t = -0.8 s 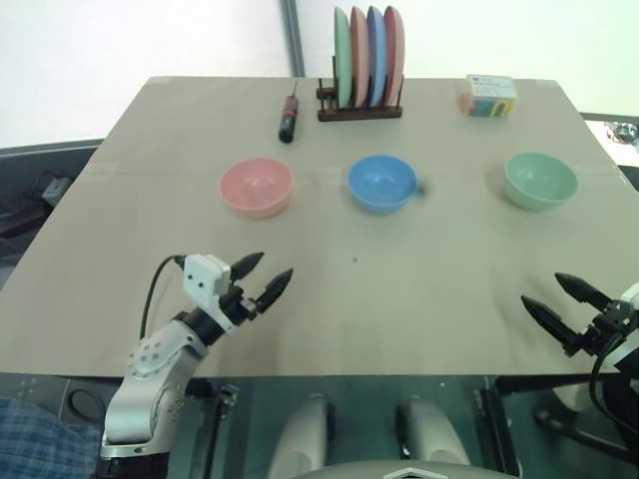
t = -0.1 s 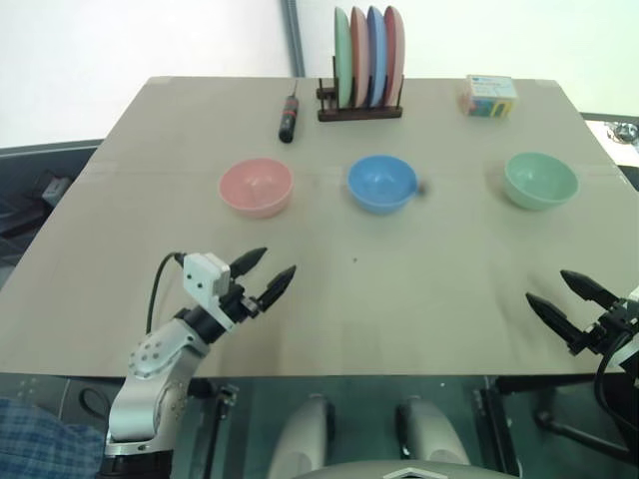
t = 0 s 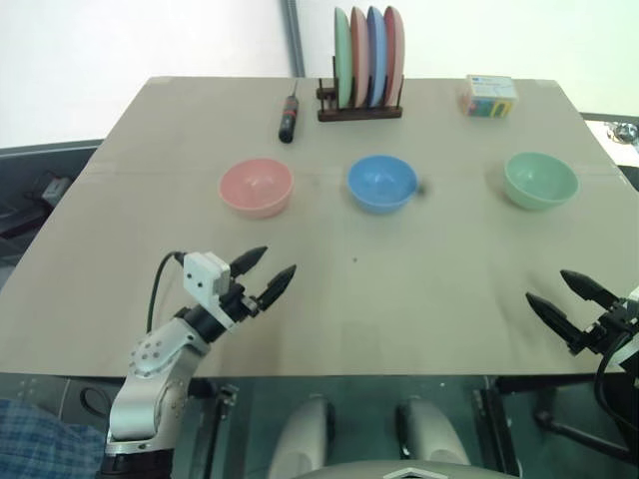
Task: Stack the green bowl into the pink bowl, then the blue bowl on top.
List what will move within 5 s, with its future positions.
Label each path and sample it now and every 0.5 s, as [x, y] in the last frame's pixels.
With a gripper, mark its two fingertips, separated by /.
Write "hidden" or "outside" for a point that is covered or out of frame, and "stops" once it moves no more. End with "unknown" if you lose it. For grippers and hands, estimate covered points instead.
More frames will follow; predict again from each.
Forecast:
pink bowl: [257, 188] [257, 188] [257, 188] [257, 188] [263, 186] [269, 184] [322, 210] [339, 228] [356, 245] [355, 250] [352, 250]
left gripper: [268, 246]/[297, 264] [273, 244]/[301, 263] [278, 203]/[308, 227] [262, 200]/[292, 226] [269, 201]/[288, 219] [277, 202]/[284, 213] [319, 217]/[328, 235] [317, 206]/[330, 236] [316, 195]/[333, 236] [308, 219]/[323, 267] [303, 226]/[320, 274]
right gripper: [560, 270]/[526, 292] [559, 266]/[525, 290] [538, 251]/[507, 284] [520, 237]/[489, 277] [520, 235]/[489, 276] [519, 233]/[488, 274] [526, 225]/[493, 264] [537, 215]/[501, 250] [549, 205]/[510, 236] [545, 193]/[510, 220] [521, 193]/[501, 210]

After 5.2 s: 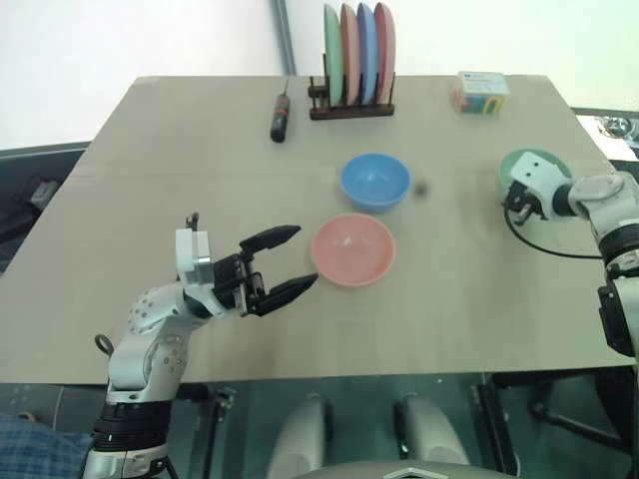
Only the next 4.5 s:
green bowl: [534, 178] [460, 148] [357, 225] [354, 249] [354, 249] [353, 250] stops
blue bowl: [377, 181] [377, 181] [377, 181] [377, 181] [377, 181] [368, 171] [357, 159] [341, 153] [339, 237] [347, 239]
left gripper: [301, 228]/[318, 274] [303, 226]/[319, 273] [301, 222]/[318, 268] [279, 220]/[299, 264] [233, 185]/[267, 217] [222, 185]/[255, 218] [210, 186]/[241, 223] [195, 185]/[223, 227] [170, 169]/[191, 214] [179, 184]/[196, 227]
right gripper: [514, 194]/[503, 205] [454, 173]/[445, 187] [363, 261]/[361, 276] [343, 242]/[360, 293] [371, 145]/[369, 192] [368, 157]/[362, 190] [355, 168]/[349, 190] [340, 182]/[334, 199] [329, 249]/[335, 271] [348, 202]/[352, 254]

